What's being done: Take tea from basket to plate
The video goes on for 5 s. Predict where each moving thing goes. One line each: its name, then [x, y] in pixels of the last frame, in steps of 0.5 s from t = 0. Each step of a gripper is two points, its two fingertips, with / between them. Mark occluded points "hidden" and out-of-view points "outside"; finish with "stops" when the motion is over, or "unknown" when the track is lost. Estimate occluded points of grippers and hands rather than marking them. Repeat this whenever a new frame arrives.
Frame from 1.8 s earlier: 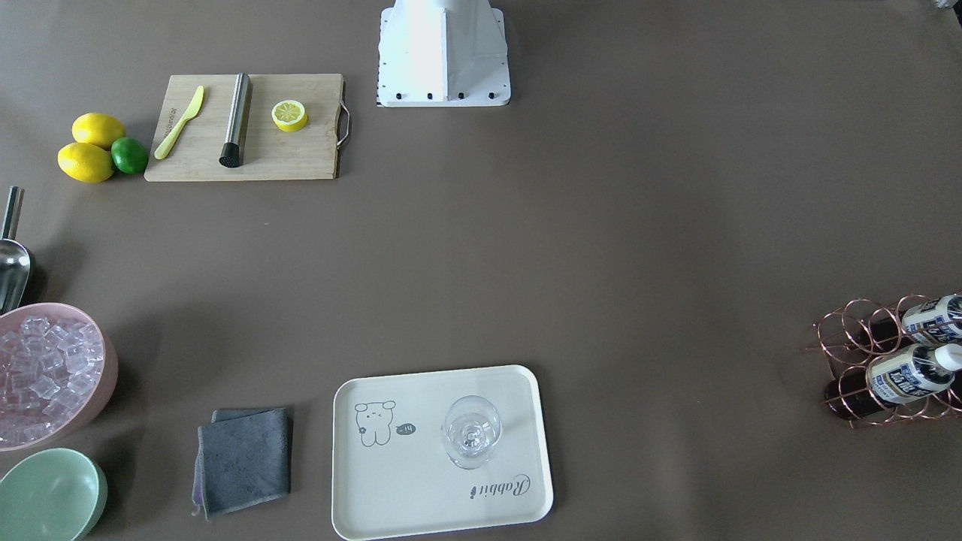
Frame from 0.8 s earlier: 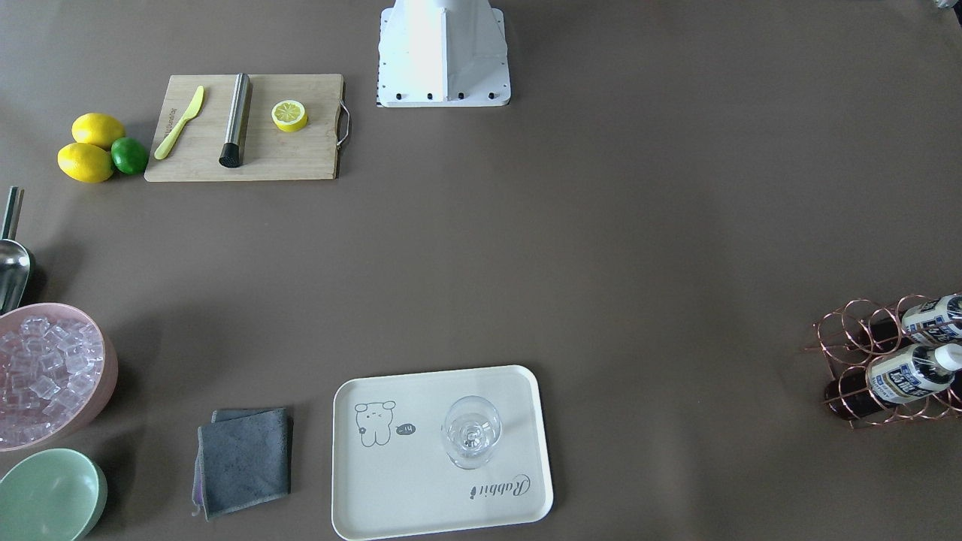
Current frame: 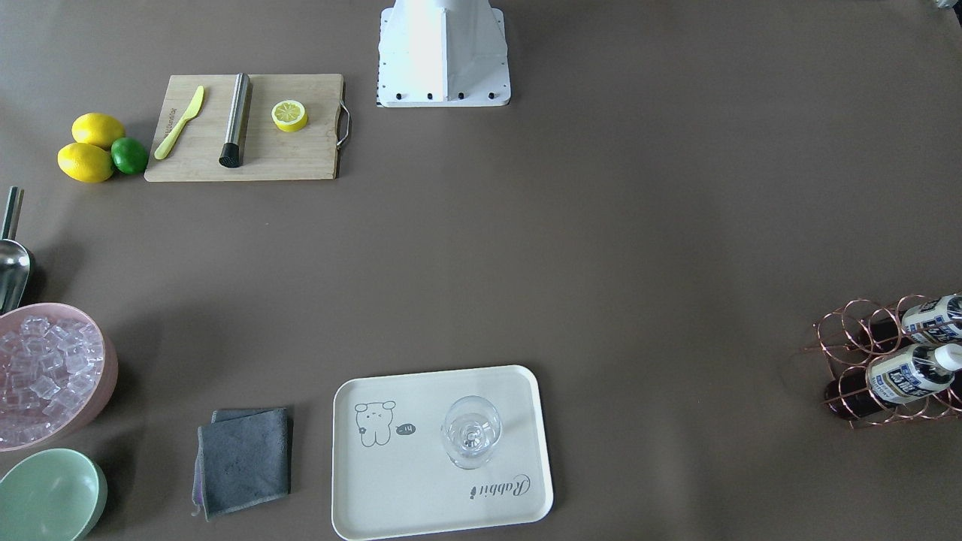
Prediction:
copper wire basket: [911, 359] [910, 356] [909, 351] [873, 322] [833, 292] [721, 263] [590, 235] [505, 217] [480, 212] [457, 207] [456, 207]
tea bottle with white cap: [894, 379] [895, 376] [896, 372] [842, 349] [783, 324] [664, 294] [530, 264] [443, 244] [419, 237] [397, 231] [396, 228]
tea bottle with white cap: [924, 323] [924, 320] [924, 315] [883, 287] [836, 257] [723, 230] [593, 204] [508, 187] [480, 181] [454, 176] [454, 173]
tea bottle with white cap: hidden hidden hidden hidden [906, 319] [798, 297] [662, 269] [573, 250] [545, 239] [518, 230] [516, 229]
robot's left gripper: outside outside outside outside outside [803, 225]/[794, 209] [639, 193]/[634, 177] [512, 150]/[510, 136] [457, 133]/[455, 121] [455, 140]/[454, 127] [459, 146]/[457, 134]
robot's right gripper: outside outside outside outside outside outside outside [4, 249]/outside [86, 222]/[23, 271] [222, 202]/[175, 254] [317, 179]/[273, 236]

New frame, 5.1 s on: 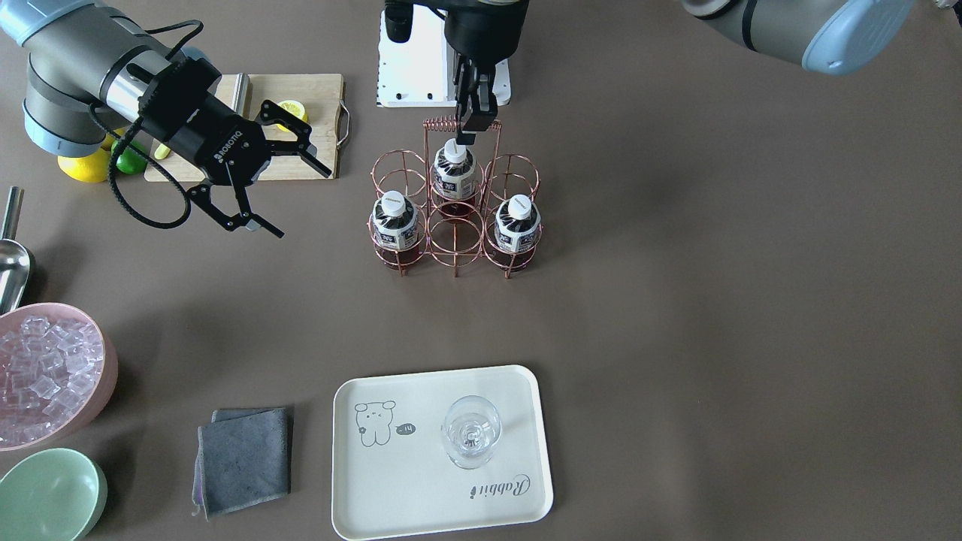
copper wire basket: [455, 207] [455, 207] [455, 207] [455, 207] [455, 209] [455, 211] [454, 215] [454, 214] [454, 212] [508, 226] [570, 242]
tea bottle with white cap: [395, 227] [395, 228] [395, 230] [395, 231] [397, 233] [397, 233] [391, 227] [365, 235] [338, 244] [346, 298] [361, 360]
tea bottle with white cap: [454, 173] [454, 174] [453, 175] [453, 176] [451, 174] [448, 174] [444, 184] [448, 183] [452, 181] [507, 193] [570, 208]
tea bottle with white cap: [516, 228] [516, 228] [516, 229] [516, 230] [516, 229] [517, 228] [517, 226] [518, 227] [519, 230] [580, 246] [651, 265]
robot's left gripper: [461, 150]/[459, 137] [466, 156]/[463, 143] [464, 153]/[462, 140] [463, 152]/[461, 139] [462, 150]/[460, 138] [463, 151]/[461, 138] [463, 151]/[461, 138] [463, 150]/[461, 138] [463, 148]/[462, 135] [469, 140]/[466, 127] [538, 140]/[532, 126]
robot's right gripper: [327, 177]/[283, 234] [380, 171]/[338, 225] [405, 172]/[364, 222] [416, 175]/[376, 223] [423, 189]/[394, 223] [413, 207]/[398, 224] [403, 193]/[386, 212] [399, 173]/[379, 195] [354, 192]/[329, 215] [317, 289]/[292, 312] [327, 384]/[299, 409]

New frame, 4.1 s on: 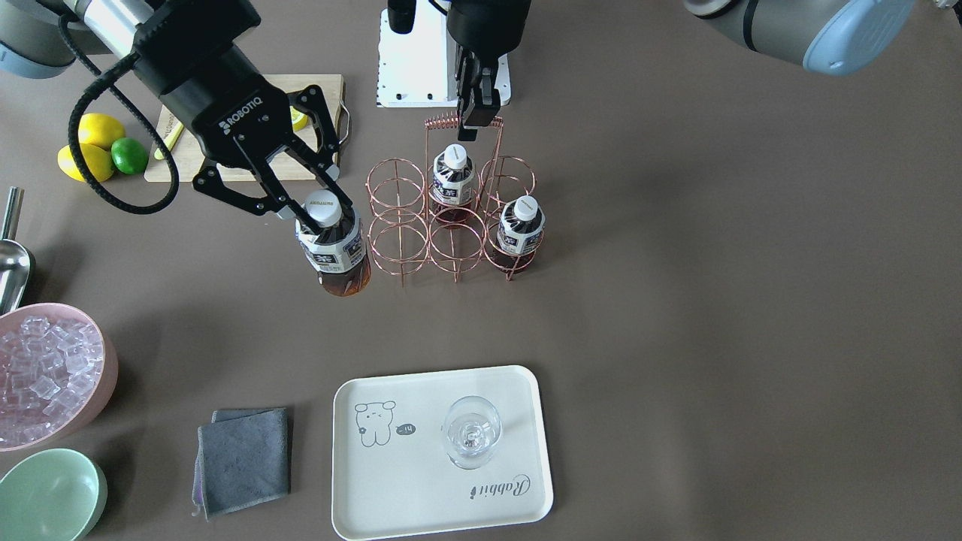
copper wire basket: [454, 212] [516, 228] [579, 244] [655, 258] [778, 278] [890, 302] [901, 333] [913, 364] [923, 390] [919, 383] [916, 376]
tea bottle with white cap: [334, 245] [348, 307] [363, 369] [376, 424] stops
tea bottle with white cap: [452, 180] [516, 195] [579, 211] [657, 224] [785, 245] [900, 269] [912, 301] [924, 332] [935, 358] [932, 351] [929, 345]
tea bottle with white cap: [519, 230] [590, 249] [661, 267] [747, 284] [860, 307] [957, 334] hidden hidden hidden hidden hidden
robot's left gripper: [463, 147]/[461, 135] [473, 138]/[471, 126] [556, 141]/[550, 126] [746, 171]/[735, 155] outside/[952, 200] outside outside outside outside outside outside
robot's right gripper: [346, 204]/[321, 227] [313, 304]/[288, 328] [337, 392]/[309, 416] [385, 403]/[359, 425] [381, 409]/[357, 429] [386, 402]/[363, 421] [393, 395]/[366, 417] [405, 374]/[345, 423] [398, 364]/[332, 418] [316, 312]/[242, 359] [196, 279]/[118, 299]

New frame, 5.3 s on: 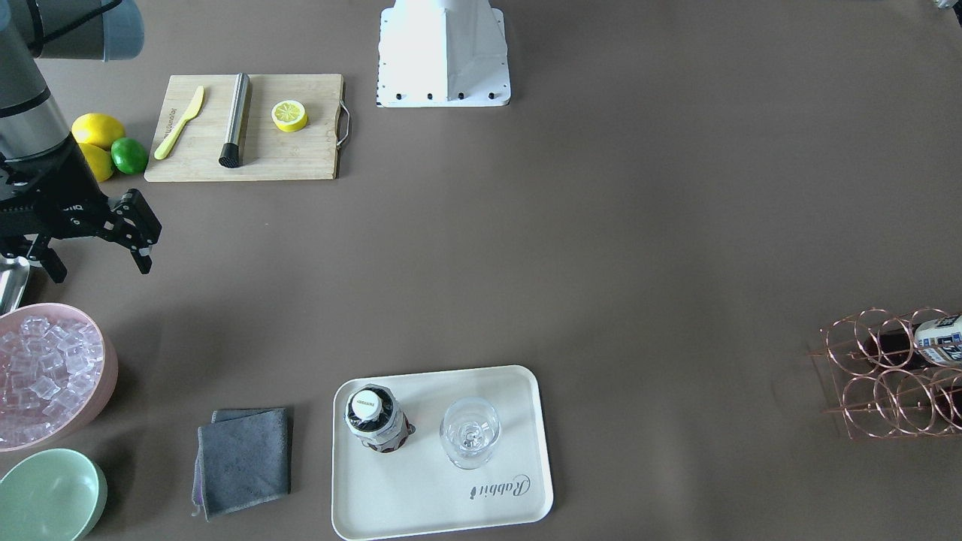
robot's right gripper: [147, 269]/[68, 279] outside outside outside outside outside stops

